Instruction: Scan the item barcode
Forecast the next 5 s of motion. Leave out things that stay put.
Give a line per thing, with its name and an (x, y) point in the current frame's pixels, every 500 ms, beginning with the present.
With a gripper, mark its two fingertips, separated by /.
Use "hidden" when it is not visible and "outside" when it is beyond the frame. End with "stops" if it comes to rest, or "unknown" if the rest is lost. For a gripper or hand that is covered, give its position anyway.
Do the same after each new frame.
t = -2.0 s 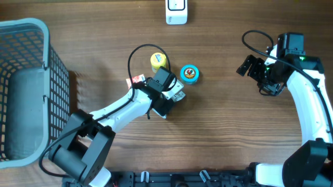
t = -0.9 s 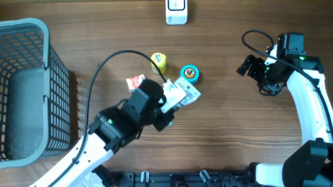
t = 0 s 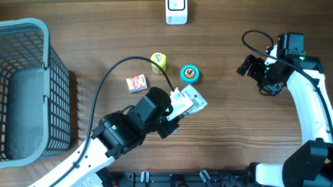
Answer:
black and red snack packet: (186, 107) (174, 79) (182, 85) (181, 96) (184, 97) (194, 100) (192, 99) (191, 98) (189, 98) (191, 96) (194, 95)
robot's left gripper: (177, 108)/(180, 113) (164, 83)/(169, 87) (174, 87)/(178, 90) (173, 98)/(177, 101) (178, 99)/(182, 102) (191, 103)/(194, 104) (183, 85)/(186, 84) (188, 93)/(190, 90) (189, 103)/(195, 95) (182, 100)/(190, 87) (179, 104)/(190, 85)
robot's right gripper: (238, 70)/(258, 85) (238, 70)/(258, 85) (231, 69)/(249, 86) (230, 70)/(246, 88) (230, 71)/(246, 89) (230, 72)/(246, 90) (230, 72)/(247, 90) (232, 73)/(248, 91) (234, 76)/(252, 94) (234, 76)/(252, 94) (236, 79)/(256, 96)

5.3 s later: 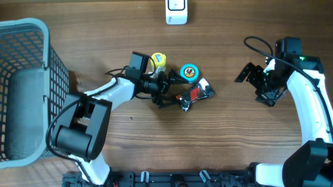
robot's left gripper: (178, 101)/(188, 83) (176, 80)/(193, 80) (141, 62)/(168, 67) (108, 52)/(138, 52) (107, 54)/(138, 55) (107, 55)/(138, 56) (105, 57)/(136, 58) (102, 61)/(133, 63) (102, 62)/(133, 63) (102, 63)/(133, 64) (102, 65)/(133, 66)
robot's right gripper: (236, 81)/(256, 98) (236, 83)/(255, 101) (210, 76)/(226, 97) (186, 87)/(203, 105) (185, 87)/(200, 104) (188, 88)/(204, 102) (189, 90)/(202, 101) (189, 87)/(203, 101) (189, 88)/(201, 100) (186, 88)/(199, 99) (190, 92)/(199, 99)

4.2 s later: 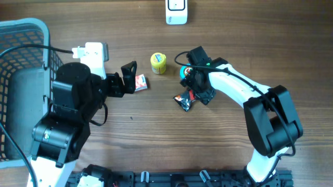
black and red snack packet: (195, 95) (195, 94) (195, 94) (196, 94) (196, 94) (196, 93) (201, 93) (202, 86) (200, 77) (198, 67) (200, 58)
robot's left gripper: (102, 62)/(133, 63) (102, 63)/(133, 65) (102, 66)/(133, 67) (102, 66)/(133, 67) (102, 66)/(133, 67) (102, 67)/(133, 68) (101, 67)/(133, 68) (97, 66)/(129, 66) stops
robot's right gripper: (185, 86)/(201, 100) (187, 90)/(199, 99) (190, 93)/(199, 99) (191, 94)/(199, 99) (191, 93)/(200, 97) (192, 93)/(199, 95) (198, 93)/(205, 95) (200, 86)/(207, 87) (196, 75)/(203, 76) (192, 67)/(200, 66) (184, 44)/(194, 43)

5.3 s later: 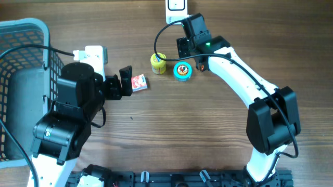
black and red snack packet: (200, 56) (200, 55) (200, 55) (200, 55) (200, 55) (200, 55) (199, 55) (198, 51) (197, 44) stops
robot's left gripper: (96, 68)/(128, 68) (97, 69)/(128, 69) (99, 69)/(131, 69) (99, 69)/(131, 69) (99, 69)/(131, 69) (99, 70)/(131, 70) (99, 70)/(131, 70) (99, 70)/(130, 70) (101, 70)/(131, 69) stops
robot's right gripper: (183, 45)/(201, 41) (203, 40)/(229, 36) (194, 42)/(218, 38) (195, 54)/(217, 49) (195, 60)/(216, 55) (190, 60)/(209, 55) (195, 59)/(203, 57) (195, 57)/(202, 54) (189, 43)/(198, 40) (182, 41)/(200, 36) (187, 39)/(208, 36)

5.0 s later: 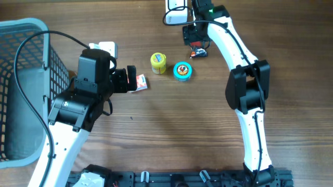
black and red snack packet: (197, 43) (197, 43) (195, 41) (194, 37) (187, 28) (179, 19) (173, 11) (173, 11) (176, 13) (178, 16) (182, 26)
robot's left gripper: (103, 70)/(133, 70) (103, 70)/(133, 70) (103, 70)/(133, 70) (103, 70)/(133, 70) (103, 70)/(133, 70) (104, 71)/(133, 70) (106, 71)/(135, 71) (106, 73)/(135, 72) (107, 76)/(135, 74) stops
robot's right gripper: (187, 40)/(207, 36) (182, 46)/(201, 43) (190, 44)/(197, 43) (190, 43)/(197, 42) (183, 33)/(190, 32) (174, 18)/(182, 17) (169, 11)/(176, 10) (171, 15)/(178, 14) (176, 8)/(184, 8) (176, 17)/(183, 17) (181, 30)/(189, 30)

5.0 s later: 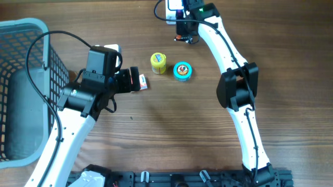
black and red snack packet: (182, 26) (224, 30) (297, 39) (325, 64) (309, 63) (299, 54) (299, 48) (309, 60) (323, 78) (323, 84) (315, 83)
robot's left gripper: (108, 76)/(136, 74) (112, 76)/(141, 75) (124, 77)/(154, 80) (125, 75)/(154, 78) stops
robot's right gripper: (181, 30)/(189, 30) (225, 30)/(233, 31) (302, 39)/(310, 43) outside (302, 59)/(309, 64) (299, 61)/(306, 66) (299, 42)/(307, 47) (302, 76)/(309, 82) (328, 85)/outside (320, 90)/(326, 96) (313, 85)/(325, 99)

